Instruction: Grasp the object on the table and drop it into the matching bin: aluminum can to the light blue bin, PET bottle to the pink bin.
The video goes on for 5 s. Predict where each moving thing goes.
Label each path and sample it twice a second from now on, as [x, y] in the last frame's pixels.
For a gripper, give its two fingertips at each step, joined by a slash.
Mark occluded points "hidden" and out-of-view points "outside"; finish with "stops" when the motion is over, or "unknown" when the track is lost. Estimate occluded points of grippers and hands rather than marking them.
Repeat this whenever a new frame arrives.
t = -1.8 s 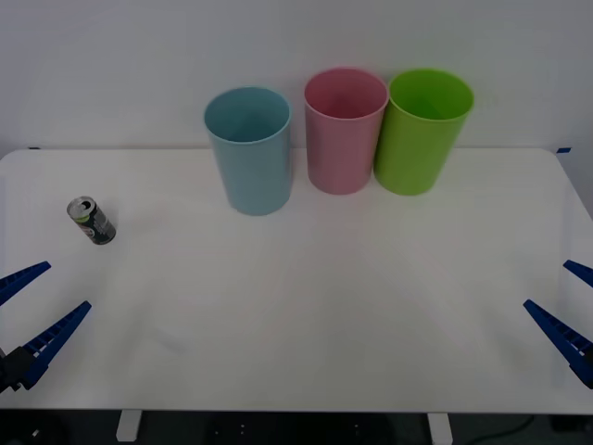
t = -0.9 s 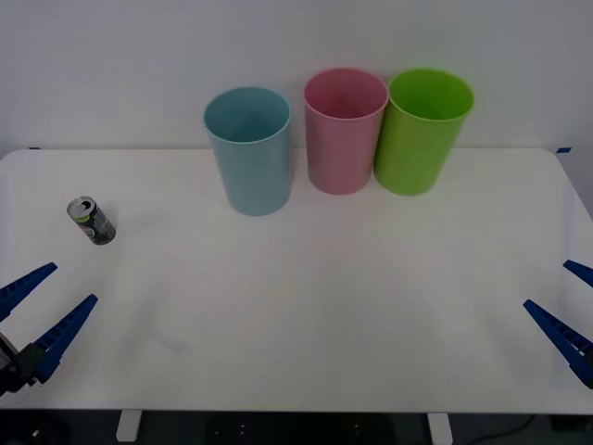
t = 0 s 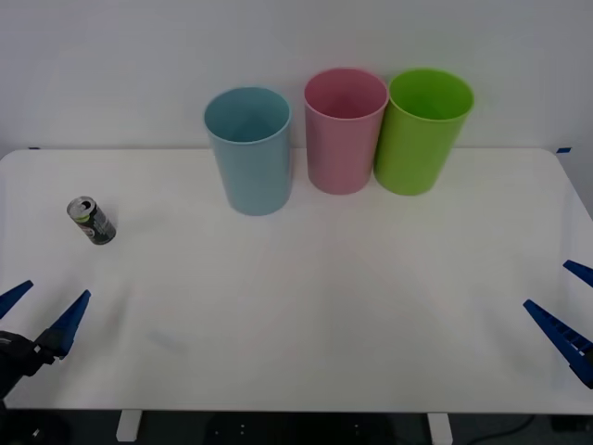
black aluminum can: [92, 221] [92, 221] [92, 221] [92, 221] [92, 221] [92, 221] [92, 221] [92, 220] [96, 217] [99, 214] [102, 202]
robot's left gripper: [83, 293]/[30, 283] [70, 289]/[18, 291] [81, 271]/[28, 276] [98, 249]/[47, 253] [109, 232]/[59, 236] [115, 221]/[65, 226] [119, 214]/[69, 218] [110, 215]/[79, 217] [101, 215]/[99, 215] [108, 211]/[105, 211] [108, 198]/[105, 198]

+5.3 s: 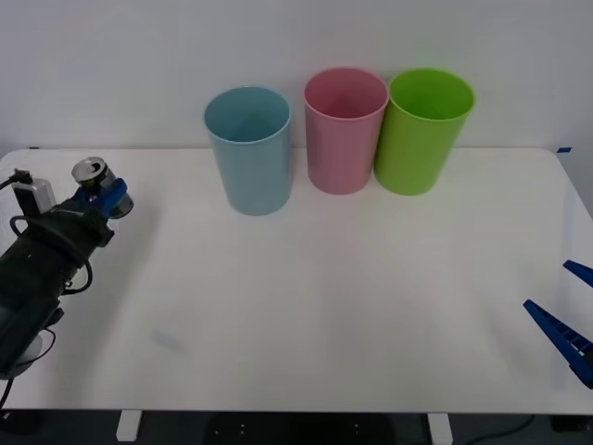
black aluminum can: [103, 188] [107, 140] [129, 99] [179, 71] [214, 66] [236, 64] [239, 63] hidden hidden hidden hidden
robot's left gripper: [112, 179]/[110, 178] [111, 128]/[109, 127] [134, 79]/[131, 79] [190, 61]/[188, 61] [236, 56]/[234, 56] [248, 56]/[245, 55] [255, 58]/[236, 52] [270, 60]/[223, 50] [247, 62]/[203, 54] [200, 90]/[159, 78] [148, 140]/[107, 118]

